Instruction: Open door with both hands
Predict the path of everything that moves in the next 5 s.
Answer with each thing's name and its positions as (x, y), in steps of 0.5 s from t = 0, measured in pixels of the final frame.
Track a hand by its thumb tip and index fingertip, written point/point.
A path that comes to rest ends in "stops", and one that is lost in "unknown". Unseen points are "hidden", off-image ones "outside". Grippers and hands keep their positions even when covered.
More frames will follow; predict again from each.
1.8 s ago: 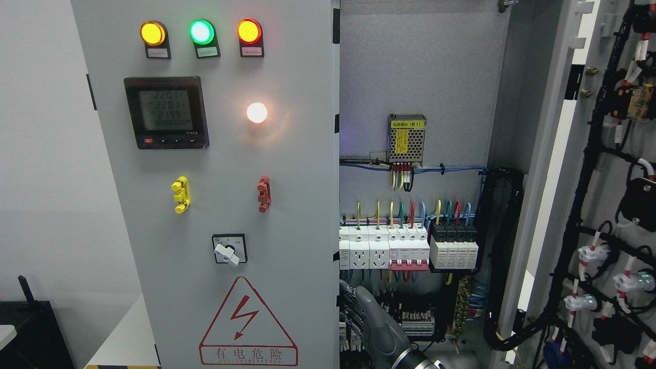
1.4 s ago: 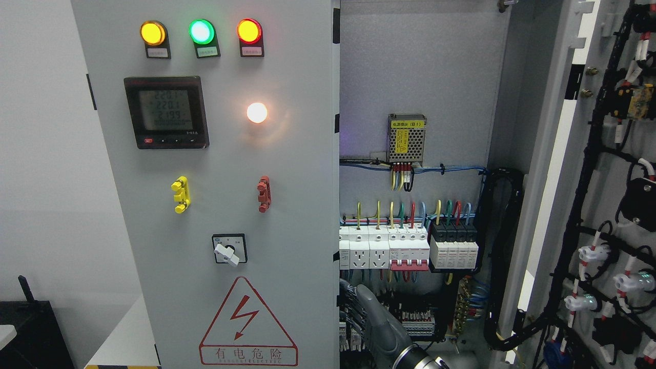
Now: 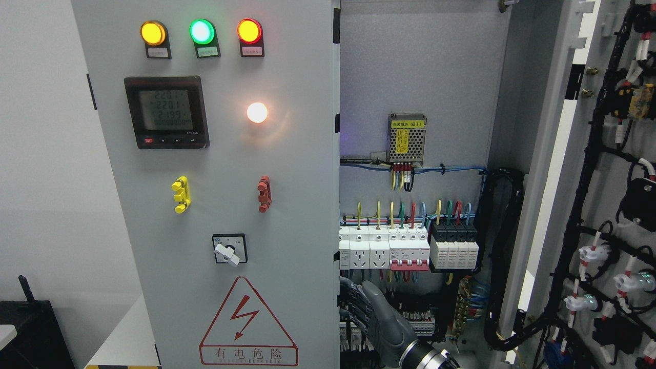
right hand: (365, 283)/(339, 278) (365, 282)/(339, 277) (365, 281)/(338, 277) (365, 280)/(338, 277) (365, 279)/(337, 277) (364, 280)/(336, 278) (363, 281)/(334, 280) (360, 283)/(332, 284) (356, 288)/(329, 290) (349, 295)/(326, 300) (345, 304)/(322, 311)

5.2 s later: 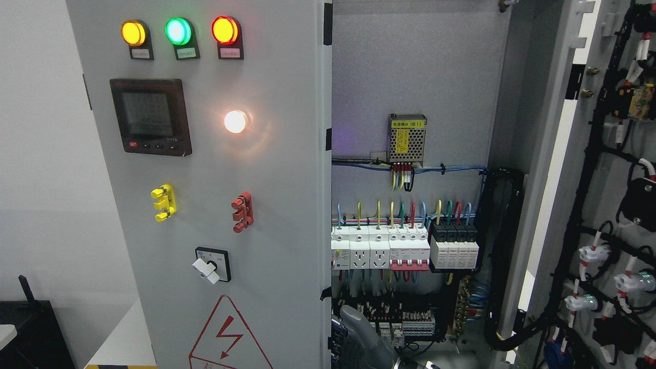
grey cabinet door with indicator lamps and meter: (217, 177) (212, 177) (206, 177) (194, 177) (177, 177) (157, 177) (125, 178) (106, 182) (86, 185) (72, 191) (67, 197)
right hand: (343, 307)/(320, 316) (337, 320)/(312, 329) (327, 333)/(302, 344) (312, 350)/(286, 359) (296, 365)/(271, 368) outside outside outside outside outside outside

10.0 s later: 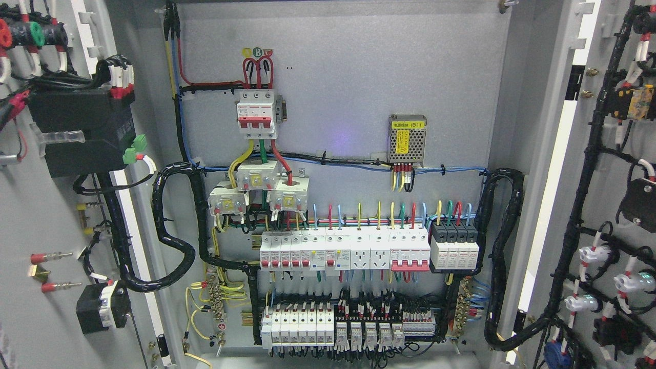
grey cabinet door with indicator lamps and meter: (67, 197) (67, 197) (65, 199) (63, 201) (61, 202) (59, 203) (58, 204) stops

